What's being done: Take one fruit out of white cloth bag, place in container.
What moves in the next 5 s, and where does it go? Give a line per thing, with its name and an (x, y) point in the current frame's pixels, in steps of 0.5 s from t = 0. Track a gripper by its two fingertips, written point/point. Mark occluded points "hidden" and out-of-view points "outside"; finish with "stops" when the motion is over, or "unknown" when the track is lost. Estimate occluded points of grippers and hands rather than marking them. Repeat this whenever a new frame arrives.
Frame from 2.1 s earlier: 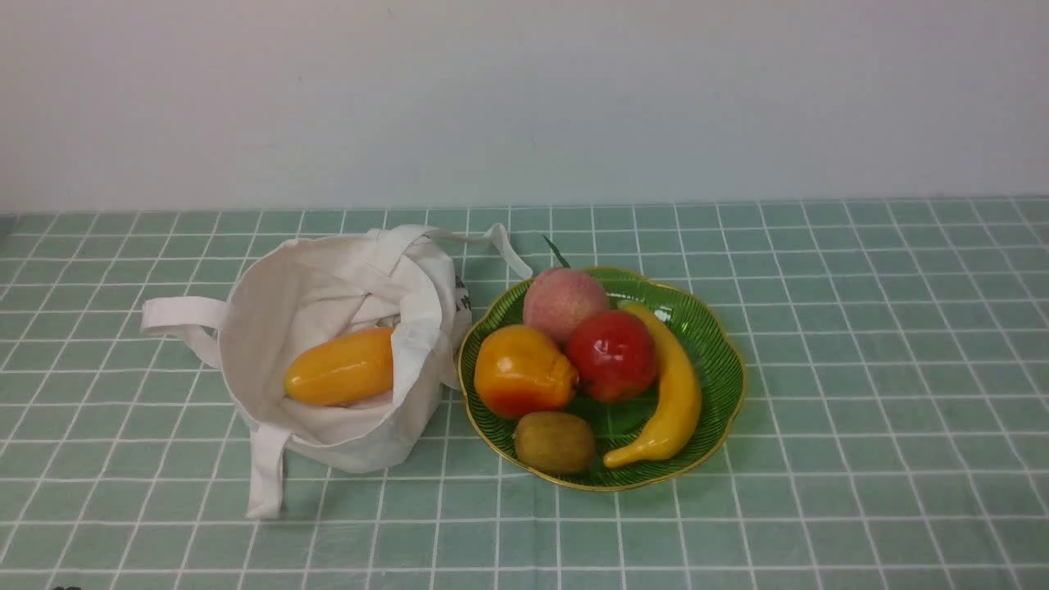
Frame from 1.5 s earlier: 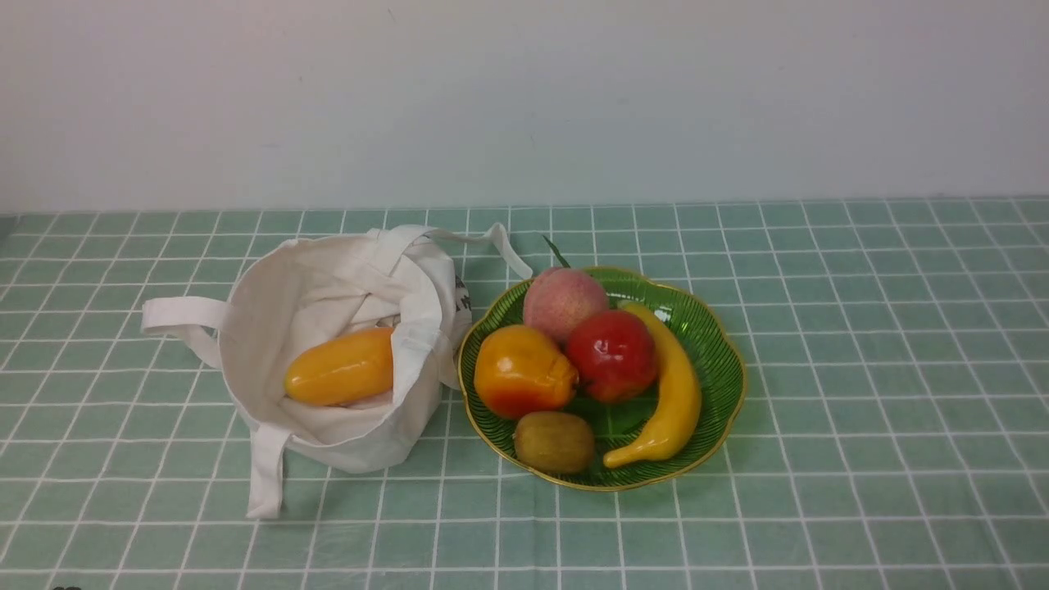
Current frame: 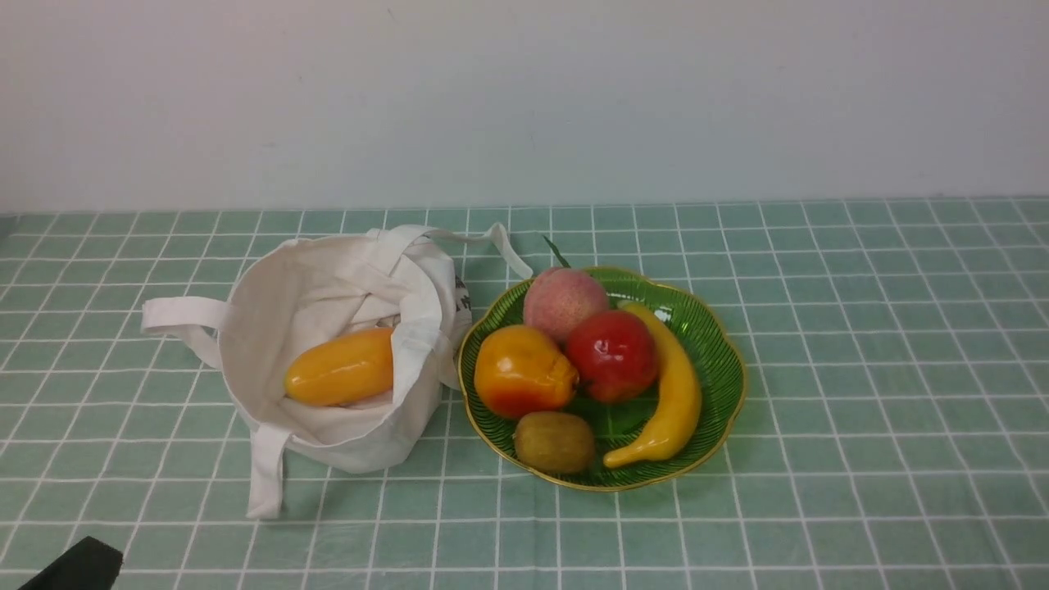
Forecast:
yellow-orange mango: (351, 365) (351, 365) (351, 365) (351, 365) (351, 365) (353, 364) (356, 362) (344, 323) (332, 284) (452, 306) (606, 374)
robot's left gripper: (107, 557)/(107, 557) (106, 549)/(106, 549) (180, 560)/(180, 560) (232, 419)/(247, 420) (273, 318)/(336, 336) (304, 340)/(349, 376) (320, 369)/(359, 402) (299, 352)/(338, 376) (177, 326)/(225, 358) (402, 331)/(446, 347) (567, 385)/(602, 426)

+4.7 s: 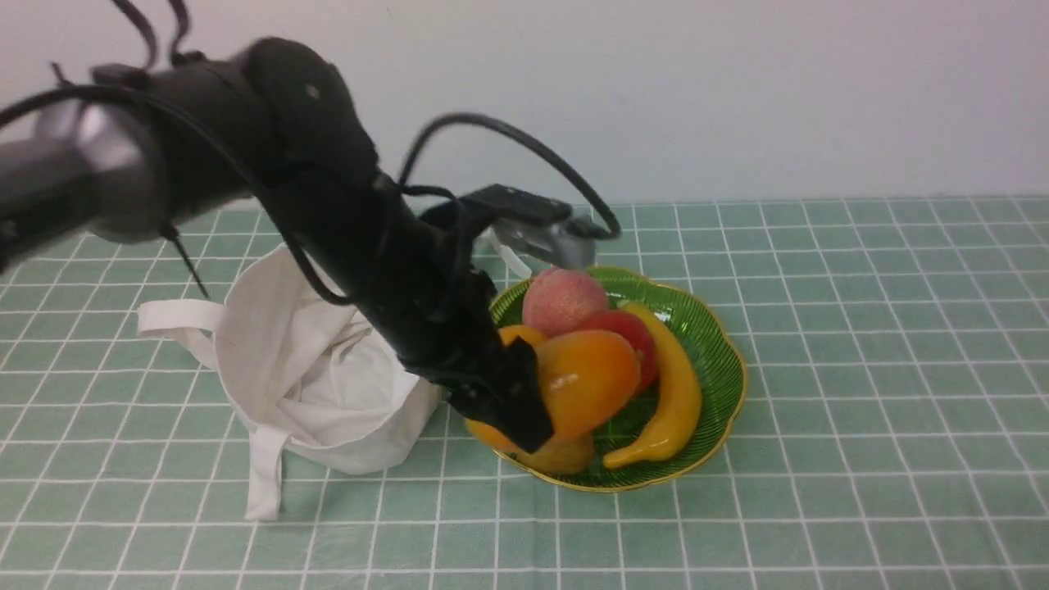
yellow-orange mango: (559, 390) (638, 364) (649, 372) (649, 404) (649, 436) stops
robot's left gripper: (492, 406)/(530, 435) (581, 368)/(616, 410) (596, 334)/(642, 382) (602, 288)/(654, 336) (446, 224)/(446, 224) (187, 493)/(187, 493) (225, 563)/(225, 563) outside (101, 585)/(101, 585) outside outside

